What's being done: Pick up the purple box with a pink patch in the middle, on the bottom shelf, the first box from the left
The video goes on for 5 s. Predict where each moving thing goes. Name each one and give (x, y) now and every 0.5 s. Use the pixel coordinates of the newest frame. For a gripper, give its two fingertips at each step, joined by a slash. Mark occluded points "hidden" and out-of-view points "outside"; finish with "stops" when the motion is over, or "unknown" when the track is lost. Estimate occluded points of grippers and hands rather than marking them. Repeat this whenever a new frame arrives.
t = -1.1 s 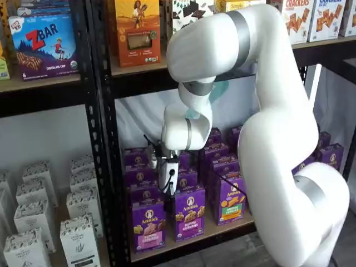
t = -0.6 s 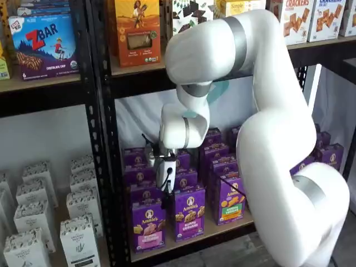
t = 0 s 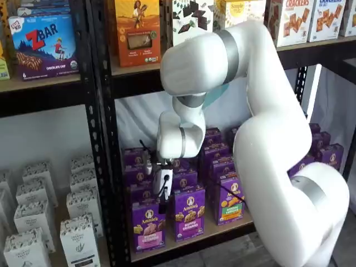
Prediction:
robot gripper: (162, 212)/(159, 200) (161, 216)/(157, 203) (160, 221)/(156, 207) (160, 222)/(156, 208) (159, 223)/(156, 209) (158, 224)/(155, 210) (158, 224)/(155, 211) (157, 223)/(155, 212) (157, 222)/(155, 213) (158, 222)/(156, 215) (160, 224)/(158, 216)

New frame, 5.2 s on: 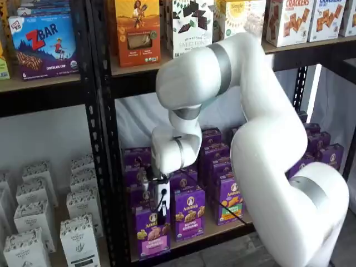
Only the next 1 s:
purple box with pink patch: (152, 232) (160, 233) (169, 227)
robot gripper: (161, 224)/(159, 216) (169, 224)/(166, 216) (179, 217)/(176, 210)

